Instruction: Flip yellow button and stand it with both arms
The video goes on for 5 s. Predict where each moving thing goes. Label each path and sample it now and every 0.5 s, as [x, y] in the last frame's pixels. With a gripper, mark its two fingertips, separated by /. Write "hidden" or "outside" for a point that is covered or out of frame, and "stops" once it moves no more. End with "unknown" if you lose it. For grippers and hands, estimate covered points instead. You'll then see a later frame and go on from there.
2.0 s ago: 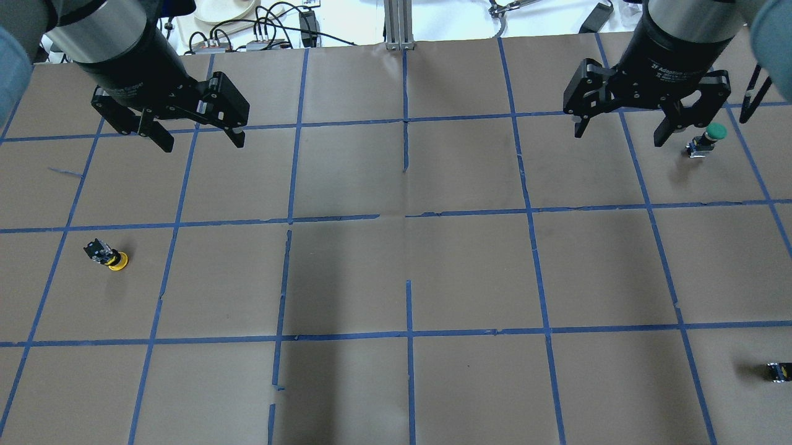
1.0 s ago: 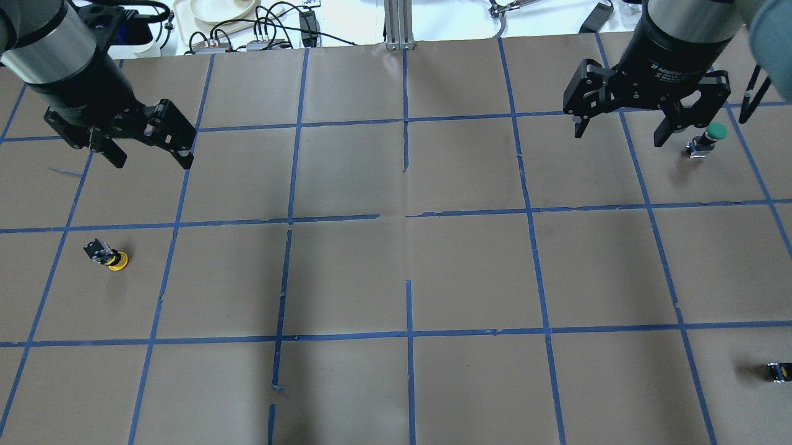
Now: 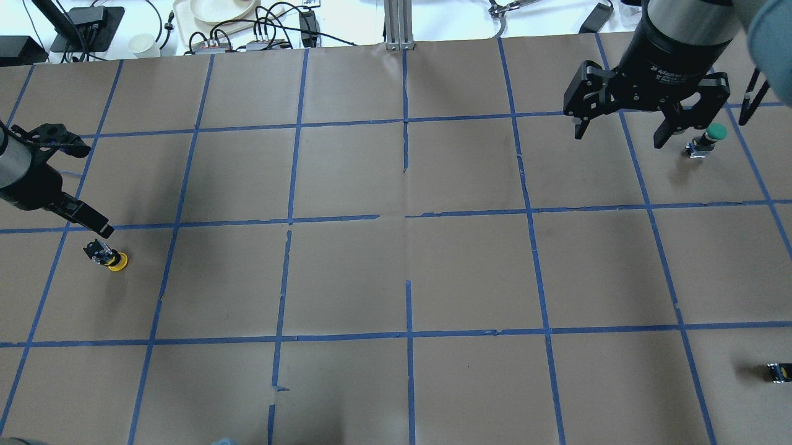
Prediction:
yellow push button: [106, 256] [106, 256] [106, 256] [106, 256] [111, 250] [125, 233] [188, 206] [272, 160] [341, 101] [358, 89] [370, 82]
robot's left gripper: [75, 218]/[110, 233] [75, 229]/[105, 247] [86, 241]/[113, 260] [91, 243]/[113, 259] [89, 250]/[101, 259] [96, 231]/[109, 240] [173, 207]/[184, 211] [266, 168]/[271, 161] [344, 113]/[344, 94] [373, 98]/[371, 75] [374, 95]/[372, 72]
robot's right gripper: [580, 133]/[652, 142] [582, 132]/[654, 142] [584, 134]/[656, 143] [589, 134]/[662, 144] [594, 134]/[670, 144] [603, 134]/[681, 145] [568, 128]/[637, 157] [508, 86]/[556, 143] [469, 50]/[504, 125] [441, 26]/[468, 111] [425, 21]/[446, 107]

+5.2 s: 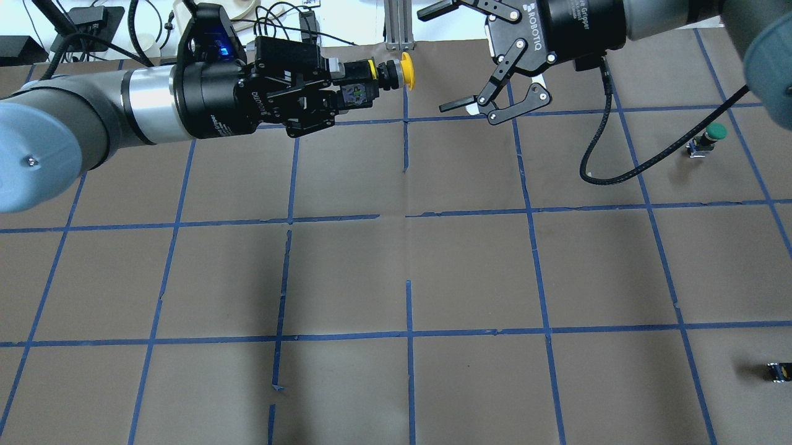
yellow push button: [374, 79] [374, 76] [374, 75] [374, 74] [373, 72] [372, 71] [399, 79] [462, 103] [526, 129] [594, 171] [670, 209]
robot's left gripper: [374, 94]/[373, 72] [373, 91]/[372, 69] [373, 89]/[372, 67] [373, 88]/[372, 66] [373, 88]/[372, 66] [374, 90]/[372, 66] [365, 105]/[359, 45] [356, 149]/[364, 98] [310, 188]/[340, 160] [210, 195]/[259, 188] [139, 152]/[200, 156]
robot's right gripper: [419, 21]/[439, 106] [396, 29]/[415, 107] [394, 32]/[410, 101] [391, 37]/[404, 94] [388, 40]/[399, 89] [388, 47]/[395, 83] [396, 43]/[404, 79] [477, 52]/[485, 83] [529, 104]/[544, 127] [586, 146]/[608, 162] [665, 190]/[688, 204]

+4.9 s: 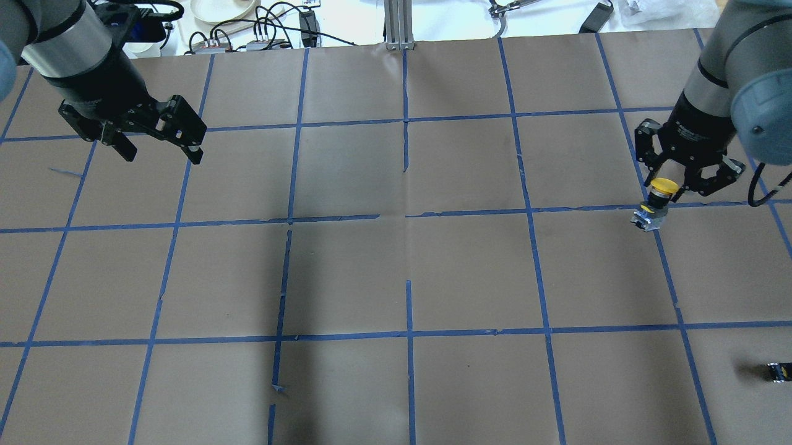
yellow push button: [655, 205] [722, 224] [737, 230] [744, 237] hidden hidden hidden hidden hidden [739, 247] [739, 247]
robot's left gripper: [141, 159]/[201, 161] [173, 143]/[236, 149] [171, 139]/[233, 138] stops
robot's right gripper: [647, 181]/[670, 195] [720, 206]/[743, 221] [738, 208]/[759, 223] [751, 214]/[768, 231] [748, 213]/[763, 230] [745, 216]/[760, 234] [742, 221]/[756, 239] [741, 223]/[759, 245] [737, 217]/[774, 256] [751, 201]/outside [726, 159]/[783, 194]

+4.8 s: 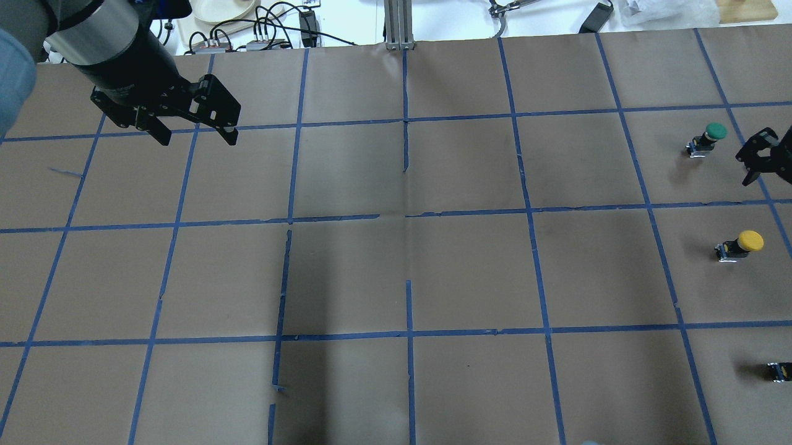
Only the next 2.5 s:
robot's left gripper: [172, 141]/[233, 140] [172, 140]/[233, 139] [172, 140]/[233, 139] [171, 140]/[232, 139] [156, 146]/[220, 145] [161, 153]/[225, 149]
robot's right gripper: [750, 183]/outside [678, 143]/[742, 169] [586, 154]/[656, 169] [572, 177]/[645, 185] [569, 177]/[639, 183] [567, 176]/[637, 182]

